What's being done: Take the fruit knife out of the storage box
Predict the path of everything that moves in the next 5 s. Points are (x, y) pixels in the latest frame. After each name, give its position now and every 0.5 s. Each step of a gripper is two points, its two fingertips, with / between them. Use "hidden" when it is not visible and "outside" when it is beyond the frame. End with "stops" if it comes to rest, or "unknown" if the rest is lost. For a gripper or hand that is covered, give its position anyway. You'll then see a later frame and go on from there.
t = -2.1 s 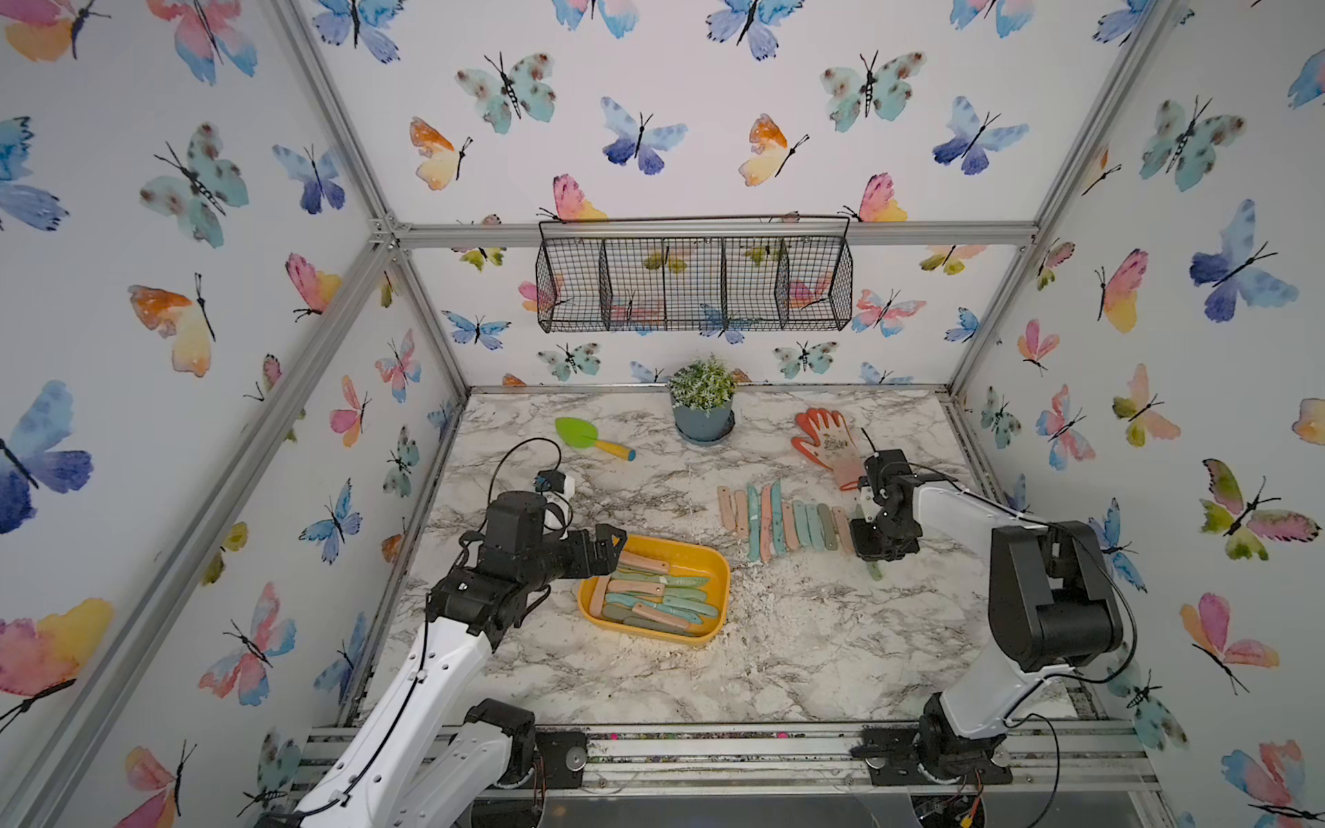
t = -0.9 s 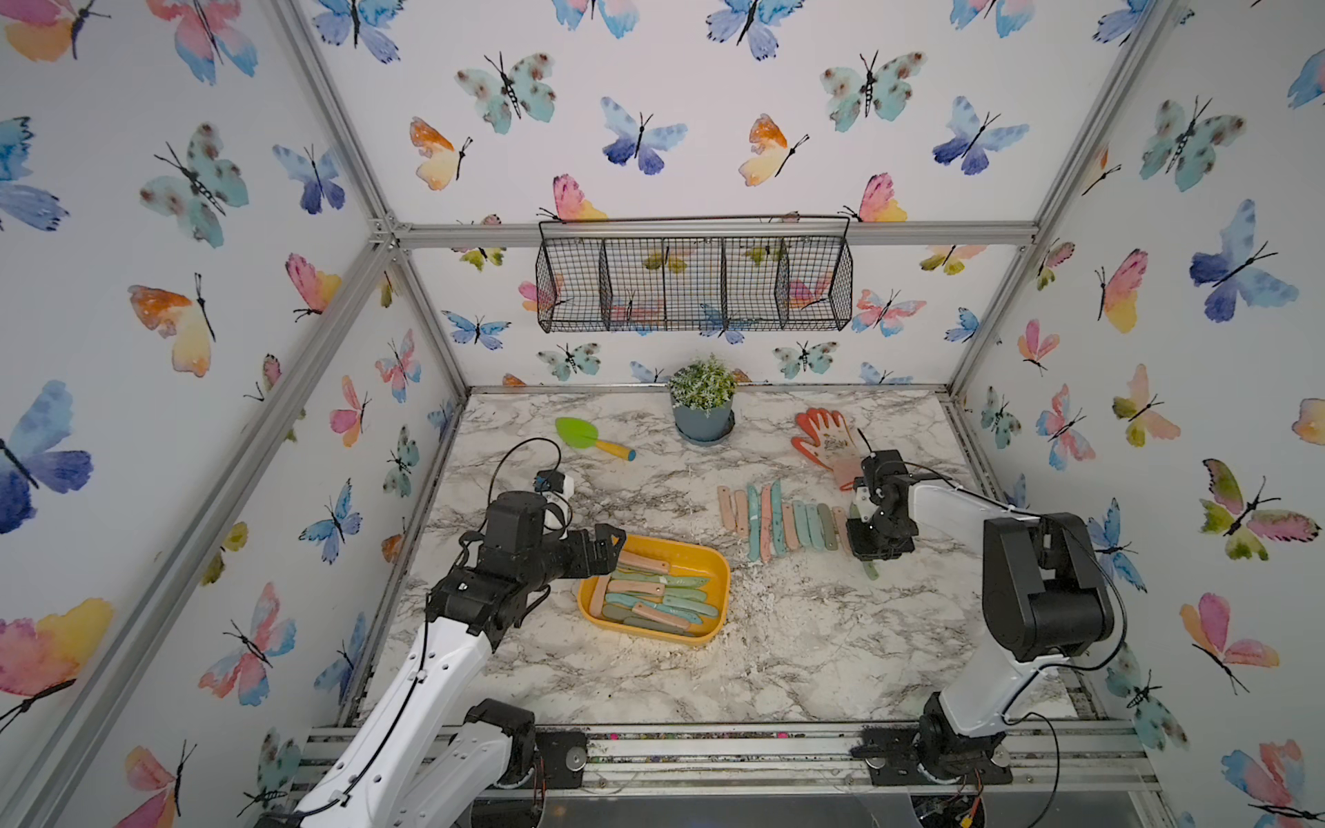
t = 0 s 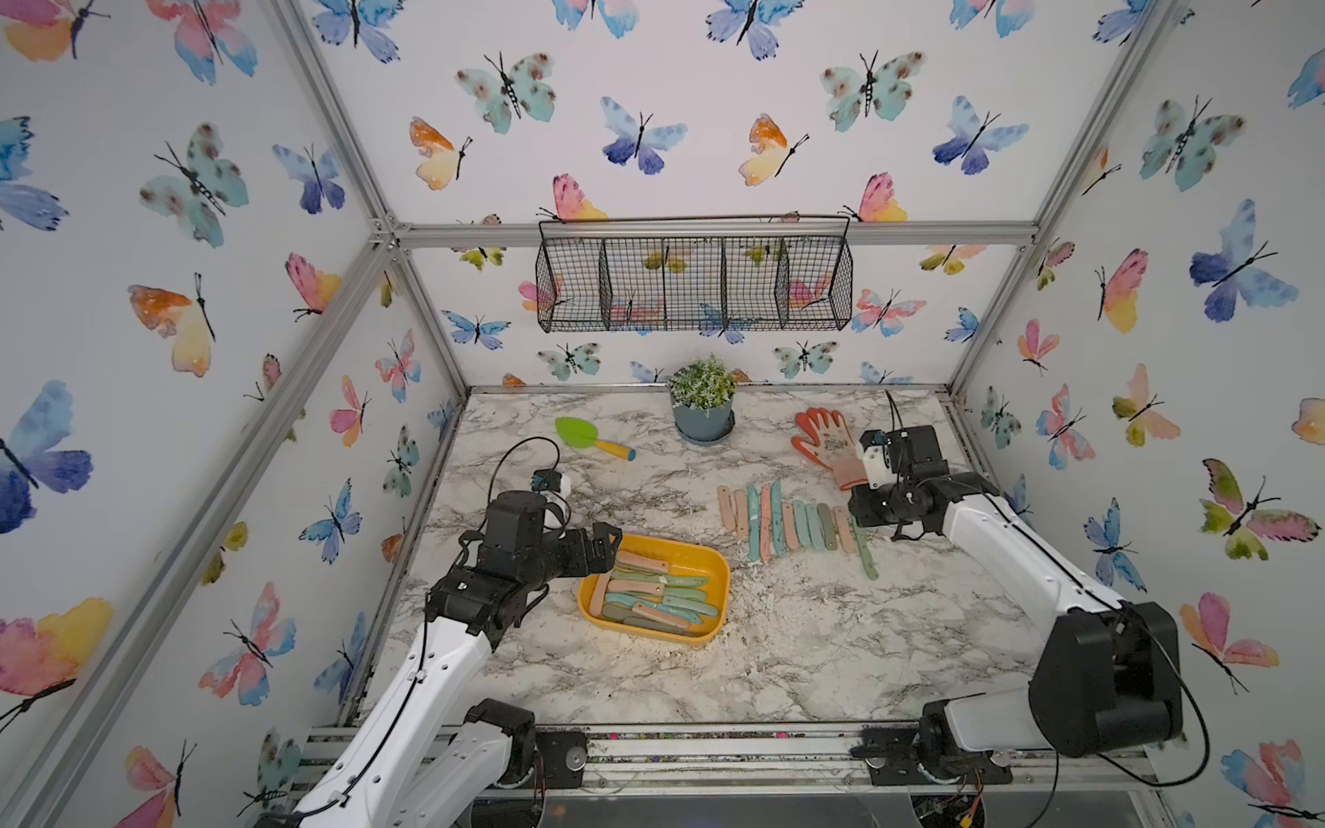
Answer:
peach folding knife: (638, 573) (638, 573) (638, 573) (638, 573) hidden hidden hidden hidden hidden hidden (667, 553)
robot's left gripper: (567, 536)/(620, 533) (540, 524)/(597, 519) (530, 524)/(588, 516) (493, 529)/(555, 512) (485, 531)/(547, 511) (485, 531)/(548, 511) (487, 531)/(550, 511) (488, 531)/(550, 511) (488, 531)/(550, 511) (489, 531)/(551, 512) (514, 529)/(574, 517)
robot's right gripper: (848, 504)/(864, 503) (761, 510)/(776, 498) (688, 570)/(700, 552) (643, 584)/(652, 564) (615, 600)/(622, 579) (622, 594)/(630, 573) (627, 592)/(634, 572) (633, 587)/(638, 573) (634, 585)/(638, 574) (635, 569)/(640, 559) (665, 556)/(672, 546)

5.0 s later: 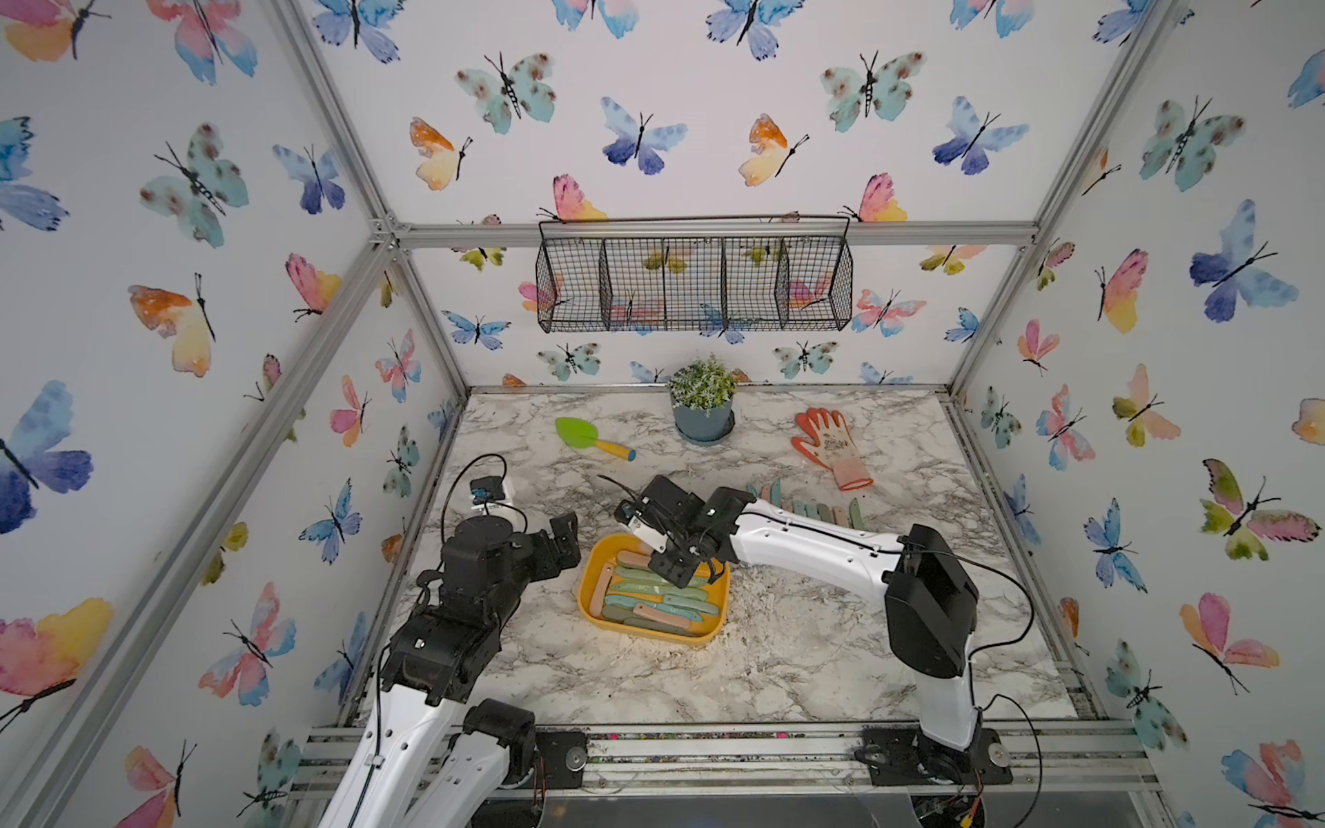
peach folding knife: (667, 553) (795, 522) (862, 514) (873, 522) (874, 528) (874, 530) (874, 530) hidden hidden (874, 530) hidden
robot's left gripper: (514, 529)/(574, 517) (552, 529)/(606, 525) (550, 528)/(605, 525) (548, 528)/(603, 524) (546, 528)/(602, 524) (546, 528)/(602, 524) (546, 528)/(602, 524) (529, 528)/(587, 520) (486, 536)/(548, 514) (475, 537)/(536, 513) (474, 537)/(536, 513)
robot's right gripper: (666, 556)/(672, 546) (803, 512)/(813, 509) (866, 514)/(878, 515) (872, 525)/(884, 525) (871, 526)/(882, 527) (870, 526)/(884, 527) (871, 512)/(888, 513) (820, 476)/(840, 470) (691, 531)/(709, 506) (646, 600)/(657, 573) (656, 619)/(665, 584)

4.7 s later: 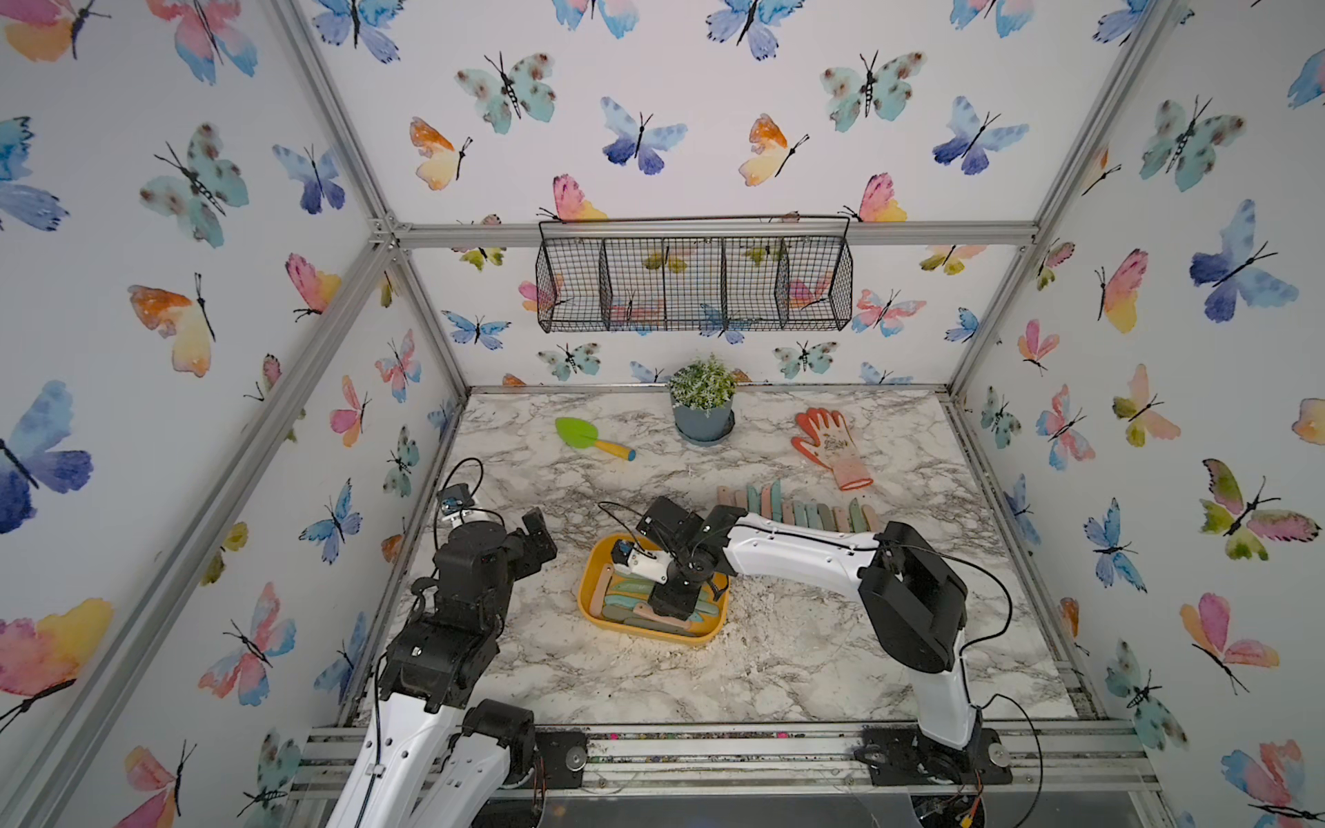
robot's right gripper: (655, 612)/(665, 583) (657, 624)/(665, 588) (663, 611)/(673, 576) (669, 581)/(680, 551) (663, 586)/(674, 561) (669, 601)/(680, 579) (673, 603)/(681, 587) (674, 599)/(680, 589) (672, 589)/(677, 580) (671, 586)/(676, 577) (673, 568)/(679, 560)

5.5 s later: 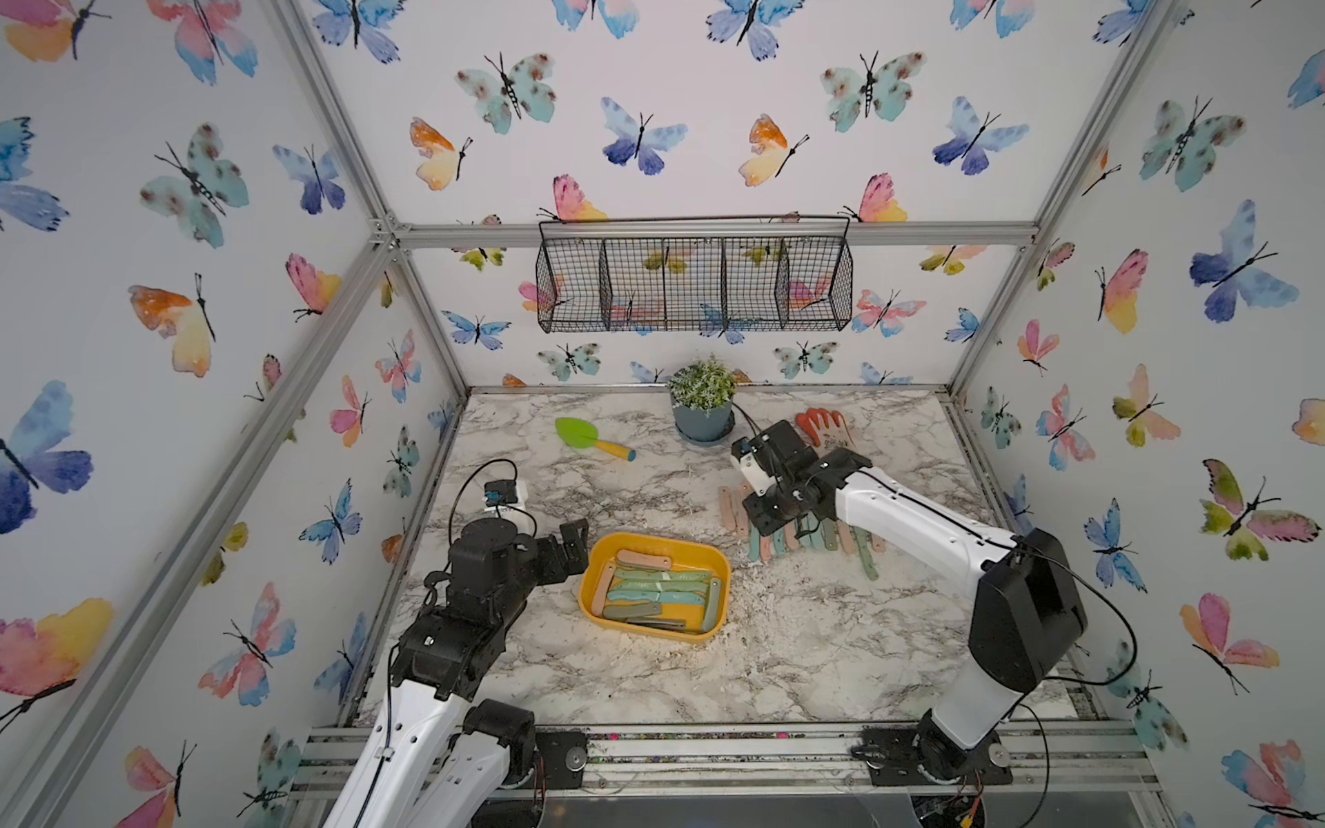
peach folding knife: (762, 520) (870, 516) (900, 523) (892, 530) (890, 532) (890, 532) (890, 532) (890, 532) (890, 532) hidden (890, 532)
robot's left gripper: (526, 532)/(584, 523) (535, 531)/(592, 525) (536, 531)/(593, 525) (536, 531)/(593, 525) (535, 531)/(592, 525) (534, 531)/(592, 525) (534, 531)/(592, 525) (534, 531)/(591, 525) (529, 531)/(587, 524) (507, 533)/(568, 520) (488, 529)/(550, 507)
robot's right gripper: (758, 509)/(766, 504) (889, 511)/(898, 511) (896, 526)/(905, 526) (892, 533)/(901, 533) (890, 530)/(899, 530) (888, 531)/(901, 531) (887, 531)/(902, 531) (890, 504)/(912, 505) (880, 457)/(906, 457) (732, 524)/(753, 501) (653, 586)/(668, 559)

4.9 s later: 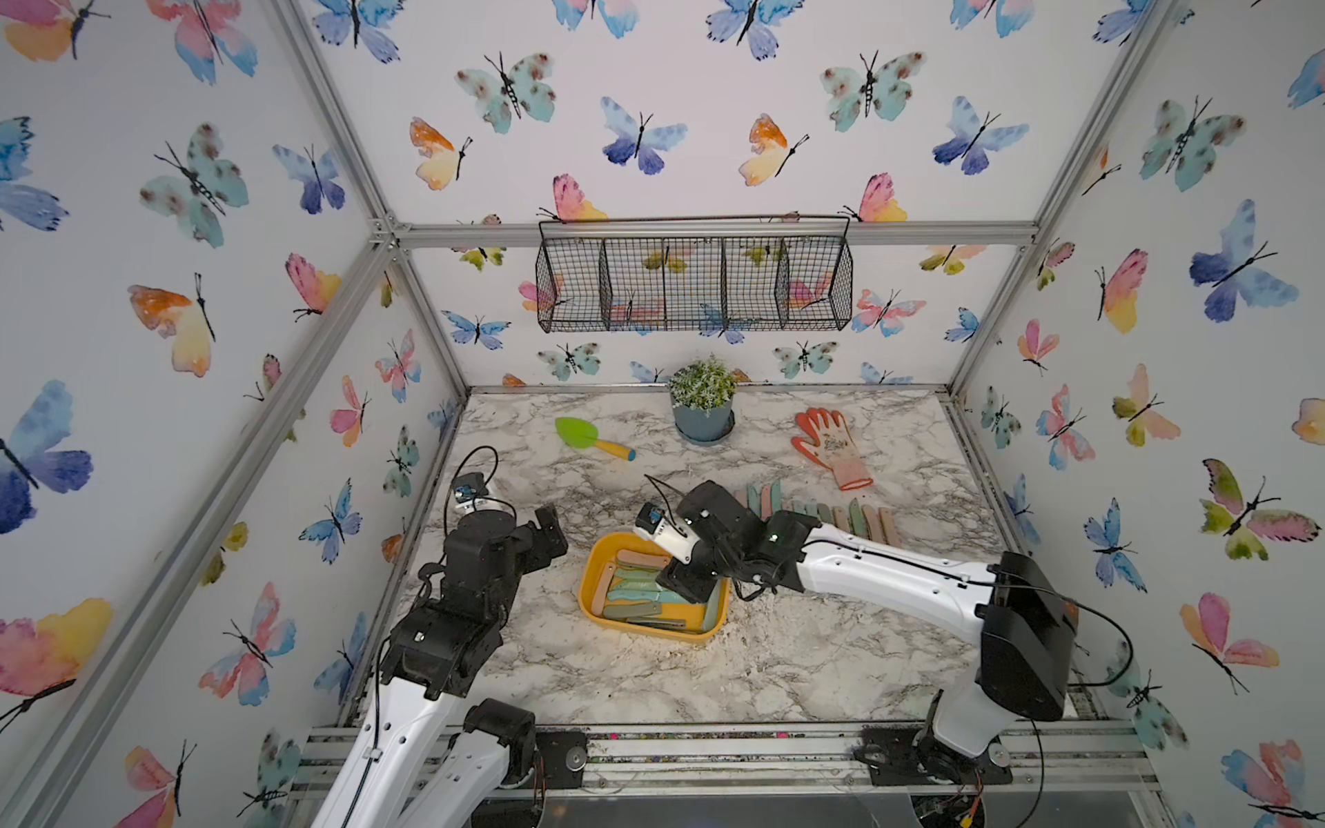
robot's right gripper: (657, 580)/(673, 552) (666, 591)/(679, 563) (679, 602)/(690, 574) (678, 597)/(685, 576) (673, 588)/(678, 574) (672, 591)/(678, 576) (672, 588)/(675, 579) (667, 587)/(669, 582) (667, 591)/(669, 583) stops

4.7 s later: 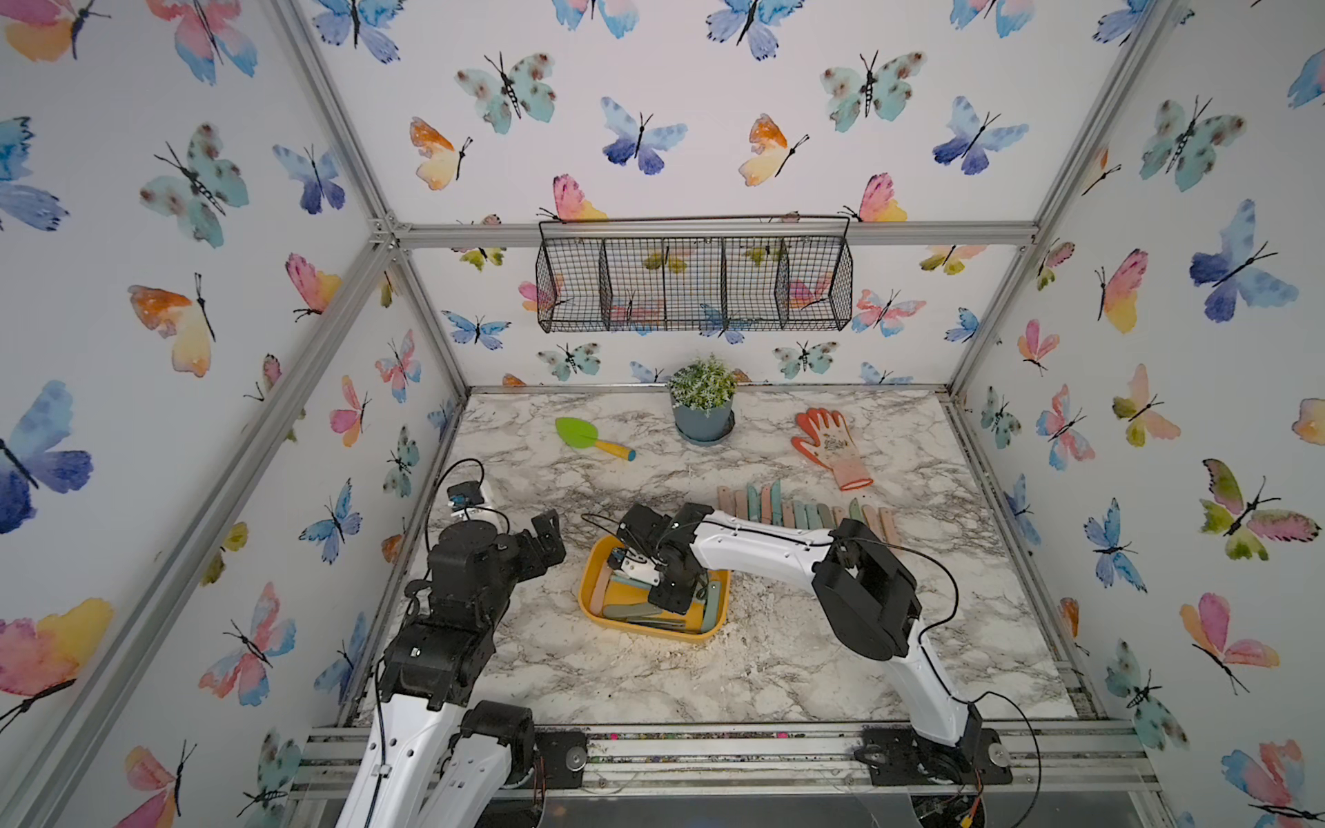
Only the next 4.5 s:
long teal knife: (658, 584) (658, 584) (658, 583) (654, 575) (681, 543) (736, 555) (755, 594) (749, 612) stops
robot's right gripper: (666, 602)/(671, 588) (664, 599)/(668, 590) (662, 593)/(665, 584) (658, 586)/(662, 577) (670, 550)/(676, 543) (752, 555)/(761, 553) (754, 613)/(763, 612) (741, 617)/(749, 616) stops

